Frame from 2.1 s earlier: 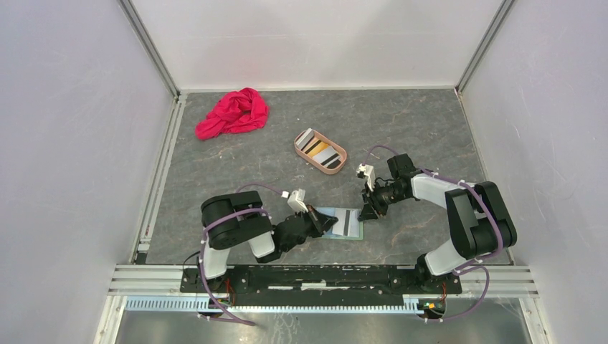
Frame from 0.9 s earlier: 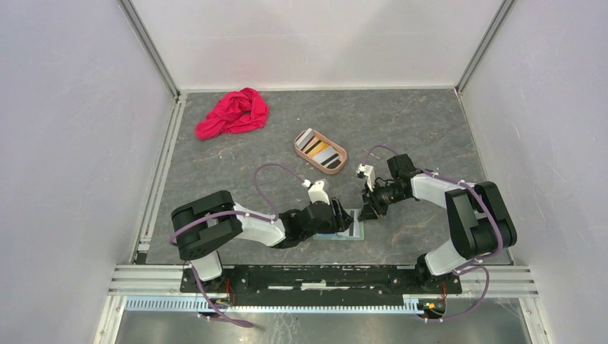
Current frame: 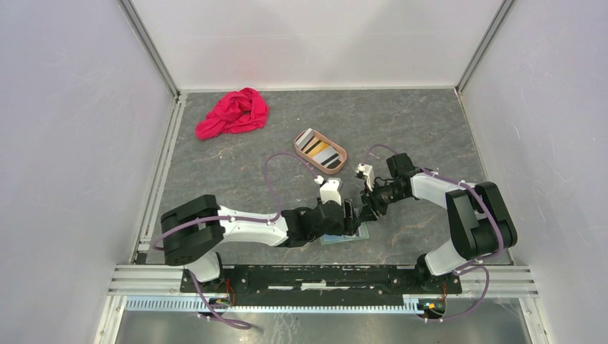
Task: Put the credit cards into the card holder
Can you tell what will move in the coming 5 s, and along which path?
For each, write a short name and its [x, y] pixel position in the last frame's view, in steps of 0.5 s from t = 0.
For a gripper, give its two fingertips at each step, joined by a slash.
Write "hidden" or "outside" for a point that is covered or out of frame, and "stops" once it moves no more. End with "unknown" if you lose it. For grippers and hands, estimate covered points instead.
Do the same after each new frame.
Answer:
robot's left gripper: [344, 220]/[359, 222] [344, 220]/[346, 220] [340, 224]/[340, 224] [345, 226]/[345, 226] [338, 221]/[340, 222] [307, 222]/[325, 223] [308, 231]/[332, 233] [312, 234]/[330, 236] [318, 234]/[330, 235] [320, 232]/[331, 233] [320, 229]/[332, 229]
robot's right gripper: [357, 220]/[359, 213] [358, 215]/[360, 211] [361, 214]/[361, 213] [361, 214]/[361, 213] [364, 210]/[366, 204] [366, 212]/[369, 206] [364, 217]/[367, 212] [360, 220]/[362, 217] stops

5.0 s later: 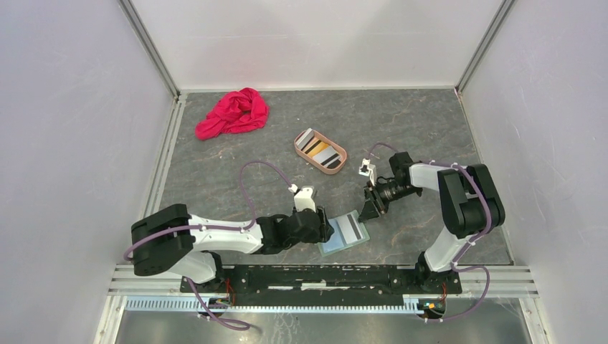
green card holder: [341, 233] [343, 233] [348, 225] [352, 219] [352, 219] [352, 218] [352, 218] [351, 218] [350, 218] [352, 213] [353, 210]
robot's left gripper: [320, 229]/[332, 229] [323, 231]/[335, 231] [313, 214]/[333, 215] [312, 223]/[329, 229] [321, 212]/[334, 224] [323, 219]/[329, 227] [319, 214]/[325, 221] [308, 214]/[316, 218] [315, 219]/[315, 219] [328, 220]/[328, 220] [333, 222]/[333, 222]
robot's right gripper: [358, 220]/[360, 216] [358, 219]/[358, 219] [366, 209]/[366, 209] [371, 204]/[371, 204] [371, 205]/[371, 205] [371, 205]/[371, 205] [371, 206]/[371, 206] [371, 206]/[371, 206] [369, 205]/[369, 205] [369, 200]/[369, 200] [365, 192]/[365, 192]

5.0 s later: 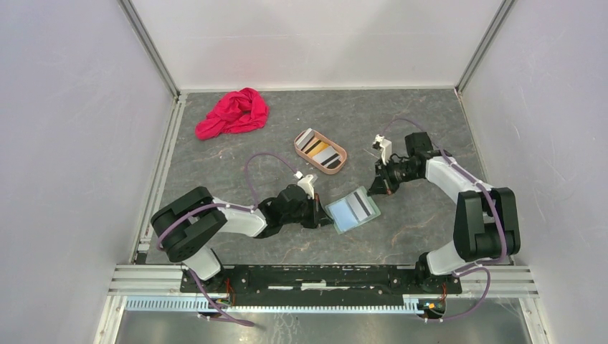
green card holder: [353, 210] [342, 214] [337, 218] [340, 217] [341, 213] [337, 216] stops
robot's right gripper: [367, 193]/[367, 193] [347, 196]/[347, 196] [333, 206]/[334, 205] [330, 212]/[330, 210] [366, 187]/[366, 187] [348, 207]/[348, 207] [339, 220]/[339, 220] stops

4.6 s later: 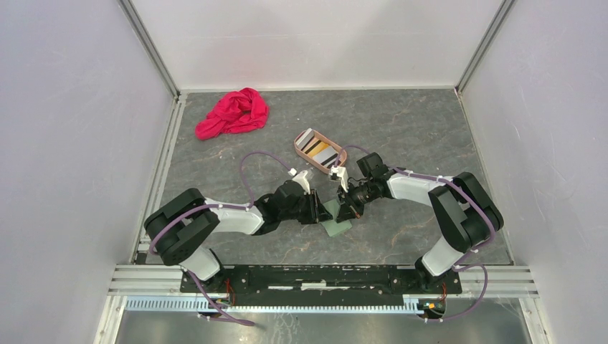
robot's left gripper: [327, 216]/[331, 216] [328, 216]/[329, 216] [329, 217]/[329, 217] [328, 216]/[329, 216] [319, 212]/[322, 212] [314, 224]/[320, 223] [319, 214]/[323, 212] [320, 201]/[323, 201] [318, 196]/[326, 198] [330, 207]/[337, 210] [327, 214]/[332, 217]
robot's right gripper: [337, 220]/[337, 220] [336, 220]/[336, 220] [337, 221]/[337, 219] [342, 212]/[343, 211] [345, 214]/[347, 209] [344, 219]/[346, 216] [344, 229]/[344, 226] [350, 215]/[352, 210] [341, 200]/[341, 200] [337, 209]/[337, 209] [337, 211]/[337, 211]

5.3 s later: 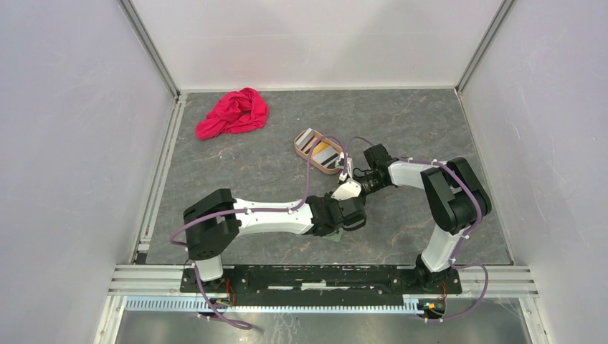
robot's left gripper: [326, 216]/[331, 219] [325, 217]/[328, 218] [328, 217]/[328, 217] [329, 217]/[329, 217] [330, 219]/[330, 219] [331, 221]/[332, 222] [332, 223]/[333, 224] [334, 222]/[334, 222] [340, 223]/[340, 223] [340, 220]/[344, 219] [333, 208]/[335, 208]

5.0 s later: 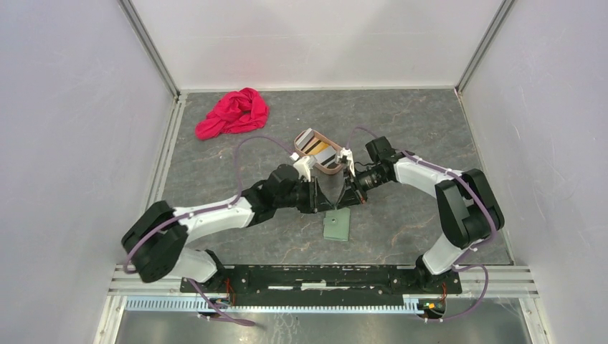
robot's left gripper: [330, 207]/[333, 207] [314, 206]/[317, 206] [313, 218]/[317, 218] [317, 234]/[324, 234] [326, 232]/[331, 231] [322, 212]/[324, 211] [307, 192]/[313, 193] [278, 189]/[298, 190] stops
robot's right gripper: [336, 207]/[336, 206] [334, 221]/[334, 221] [335, 209]/[335, 206] [345, 212]/[344, 201] [347, 209]/[347, 208] [352, 219]/[355, 212] [354, 215]/[346, 189] [341, 214]/[336, 204] stops

